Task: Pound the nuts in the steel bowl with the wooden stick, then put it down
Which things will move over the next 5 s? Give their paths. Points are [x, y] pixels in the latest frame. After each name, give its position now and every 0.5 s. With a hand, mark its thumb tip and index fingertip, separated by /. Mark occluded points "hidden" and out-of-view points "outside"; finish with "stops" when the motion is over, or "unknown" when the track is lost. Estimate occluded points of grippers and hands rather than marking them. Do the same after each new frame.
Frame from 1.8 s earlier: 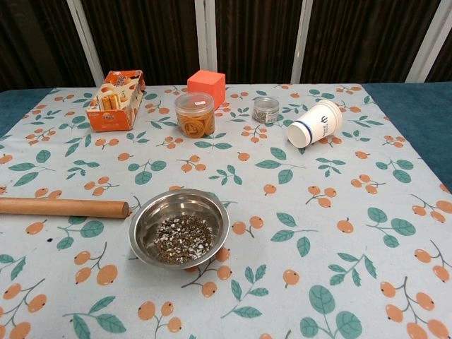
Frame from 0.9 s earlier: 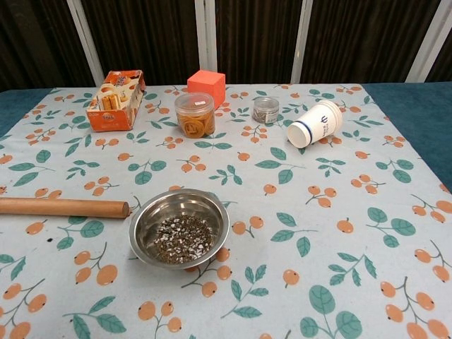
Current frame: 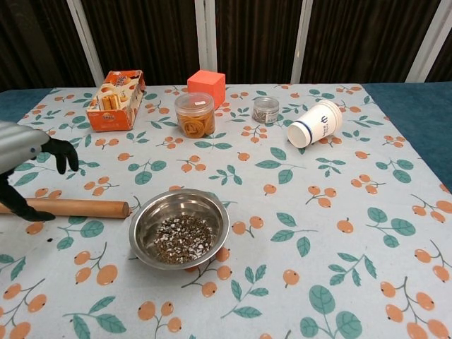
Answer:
wooden stick: [59, 207] [59, 207] [59, 207] [59, 210] [58, 213] [58, 187] [99, 120] [149, 84] [169, 101] [180, 125] [186, 136]
left robot hand: [54, 217]/[75, 169] [88, 216]/[102, 183] [103, 220]/[112, 195] [107, 221]/[111, 202] [109, 213]/[108, 197] [111, 182]/[110, 163] [142, 92]/[132, 66] [186, 23]/[172, 9] [195, 42]/[183, 18] [195, 75]/[186, 38] [200, 87]/[190, 54]

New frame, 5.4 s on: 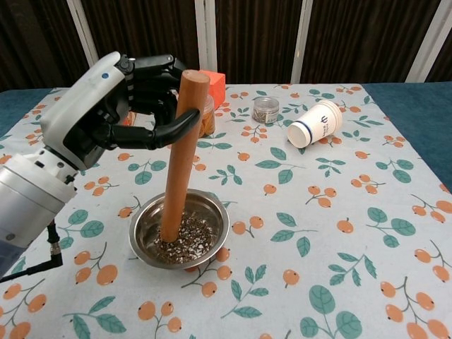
wooden stick: [182, 155] [176, 166] [190, 151] [186, 162] [184, 162] [187, 152] [179, 163] [173, 166] [174, 154] [175, 128] [159, 102]
steel bowl of nuts: [179, 229] [169, 230] stops
left robot hand: [198, 112]/[189, 79] [196, 129]/[189, 95] [207, 112]/[199, 75] [202, 126]/[195, 90] [198, 127]/[193, 90] [201, 116]/[194, 77] [193, 129]/[187, 91] [187, 132]/[181, 96] [187, 118]/[180, 81] [186, 87]/[177, 46] [173, 65]/[164, 24]

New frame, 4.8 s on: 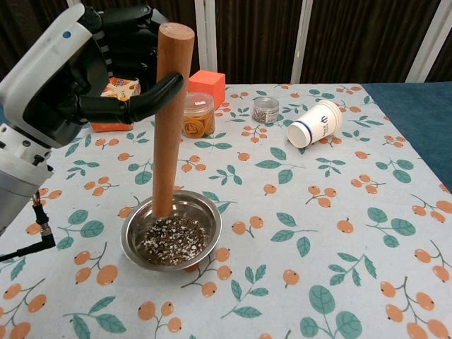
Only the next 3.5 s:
wooden stick: [169, 119] [133, 89] [59, 108] [26, 149] [33, 176] [42, 182] [47, 182] [47, 182]
left robot hand: [181, 76]/[172, 34] [153, 61]/[146, 23] [92, 99]/[94, 71] [62, 150]/[67, 129] [75, 177]/[76, 159] [74, 180]/[90, 147] [61, 180]/[83, 121] outside

